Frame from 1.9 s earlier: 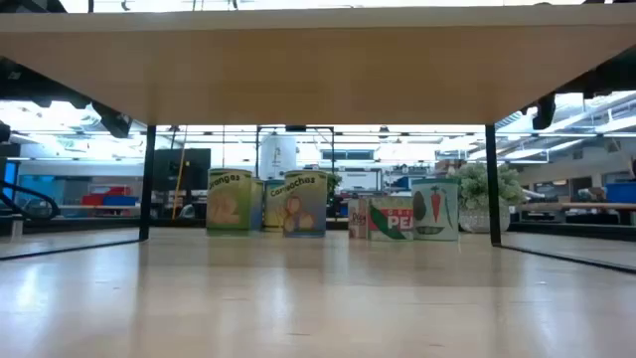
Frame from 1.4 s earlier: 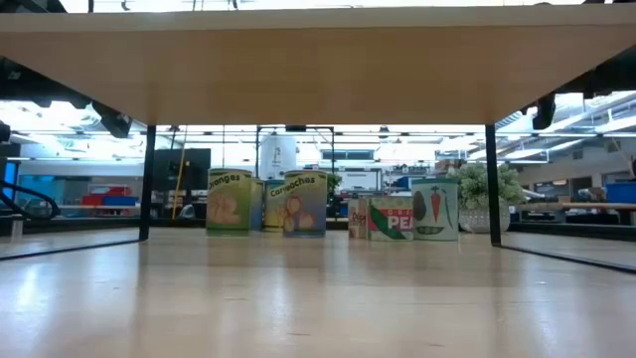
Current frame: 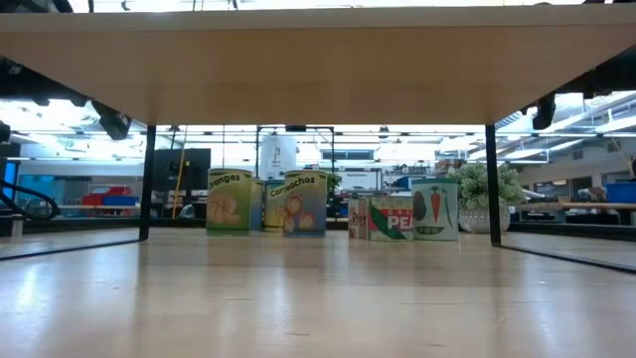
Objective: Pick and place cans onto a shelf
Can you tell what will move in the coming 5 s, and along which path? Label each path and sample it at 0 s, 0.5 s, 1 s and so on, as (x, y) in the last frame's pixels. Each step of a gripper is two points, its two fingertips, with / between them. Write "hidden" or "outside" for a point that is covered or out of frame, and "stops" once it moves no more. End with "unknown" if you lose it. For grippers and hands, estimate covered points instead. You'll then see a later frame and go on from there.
left gripper: (159, 103)/(167, 105) (169, 87)/(179, 92) (175, 78)/(189, 84) (181, 68)/(200, 77) (194, 72)/(212, 81) (210, 83)/(227, 92) (227, 94)/(241, 103) (231, 131)/(244, 140) (234, 162)/(246, 170) (230, 169)/(244, 176) (228, 178)/(243, 183)
right gripper: (492, 94)/(484, 97) (491, 95)/(483, 98) (502, 81)/(491, 86) (512, 66)/(499, 73) (510, 61)/(495, 69) (498, 63)/(484, 71) (487, 65)/(472, 73) (481, 65)/(467, 73) stops

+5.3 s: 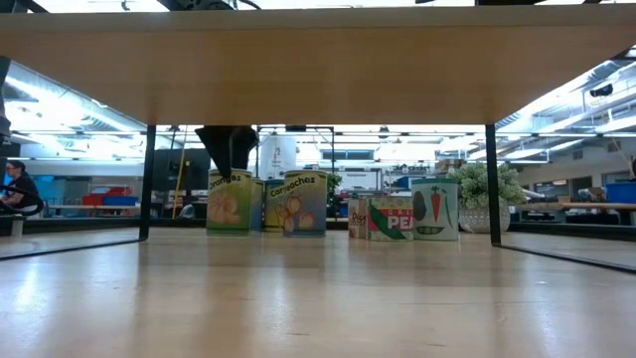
green and yellow oranges can: (230, 202) (234, 195) (238, 166) (242, 85) (227, 12) (173, 3) (126, 2) (109, 3) (108, 3) (112, 4) (116, 4)
left gripper: (227, 183)/(241, 187) (232, 176)/(245, 180) (237, 147)/(249, 153) (240, 66)/(252, 76) (242, 0)/(253, 12) outside outside outside outside outside outside

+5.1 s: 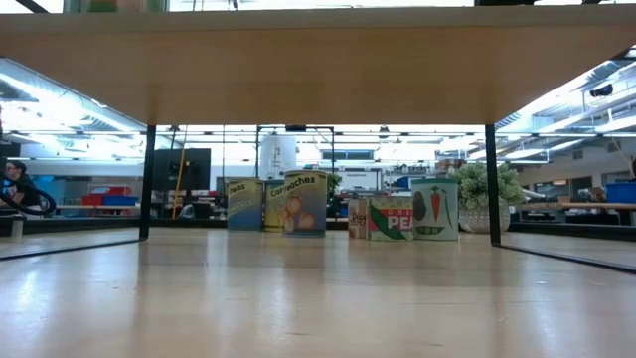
blue and yellow peas can: (245, 205) (245, 205) (245, 205) (245, 205) (247, 205) (253, 205) (259, 205) (256, 186) (254, 168) (249, 186) (250, 203)
yellow carrots can: (281, 206) (281, 206) (281, 206) (281, 206) (283, 206) (288, 206) stops
left gripper: outside outside (201, 149)/(210, 159) (216, 173)/(223, 179) (230, 190)/(238, 191) (244, 192)/(250, 193) (254, 192)/(258, 193) (251, 171)/(255, 173) (247, 150)/(253, 154) (234, 171)/(242, 174) (226, 189)/(234, 191)

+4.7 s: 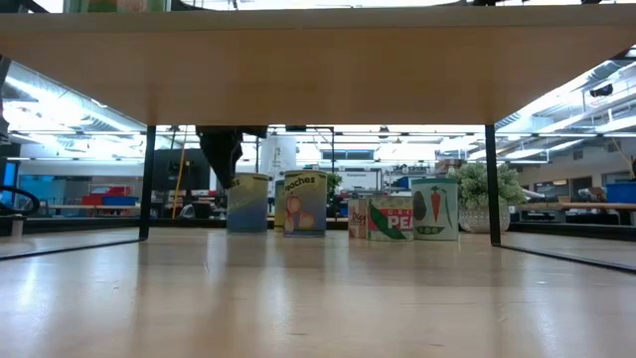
blue and yellow peas can: (247, 203) (252, 204) (252, 204) (253, 201) (253, 199) (253, 196) (236, 118) (223, 27) (197, 12) (192, 24) (186, 29)
left gripper: (226, 190)/(236, 192) (226, 188)/(234, 190) (240, 179)/(247, 183) (244, 183)/(251, 186) (249, 187)/(255, 189) (253, 191)/(258, 192) (235, 107)/(244, 113) (221, 18)/(233, 28) (190, 4)/(206, 15) (186, 16)/(202, 27) (183, 21)/(200, 31)
right gripper: (472, 65)/(457, 73) (472, 65)/(457, 73) (472, 65)/(457, 73) (472, 65)/(457, 73) (472, 65)/(457, 73) (472, 65)/(457, 73) (472, 65)/(457, 73) (472, 65)/(457, 73) (469, 62)/(454, 70) (465, 58)/(450, 66) (463, 55)/(448, 63)

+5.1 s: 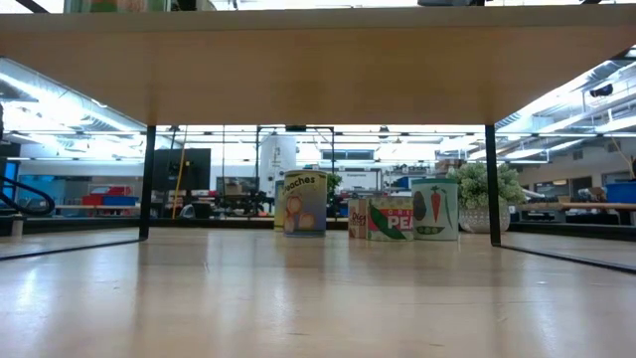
left gripper: (183, 22)/(200, 32) outside outside outside (228, 50)/(243, 61) (266, 75)/(276, 85) (298, 100)/(303, 109) (320, 146)/(324, 151) (322, 166)/(325, 170) (317, 172)/(320, 175) (310, 180)/(313, 182)
right gripper: (462, 55)/(447, 63) (462, 55)/(447, 63) (462, 55)/(447, 63) (462, 55)/(447, 63) (463, 56)/(448, 64) (465, 63)/(450, 71) (465, 73)/(450, 81) stops

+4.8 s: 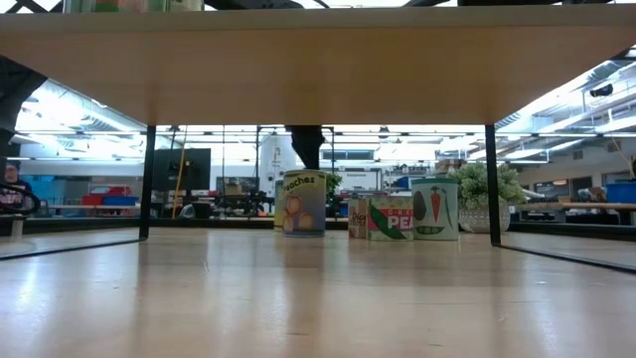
blue and yellow peaches can: (304, 204) (304, 204) (303, 204) (293, 140) (283, 30) (291, 3) (276, 2) (260, 2) stops
left gripper: (311, 176)/(315, 179) (308, 185)/(311, 187) (304, 195)/(306, 196) (294, 130)/(297, 136) (283, 19)/(288, 30) outside outside outside outside outside outside

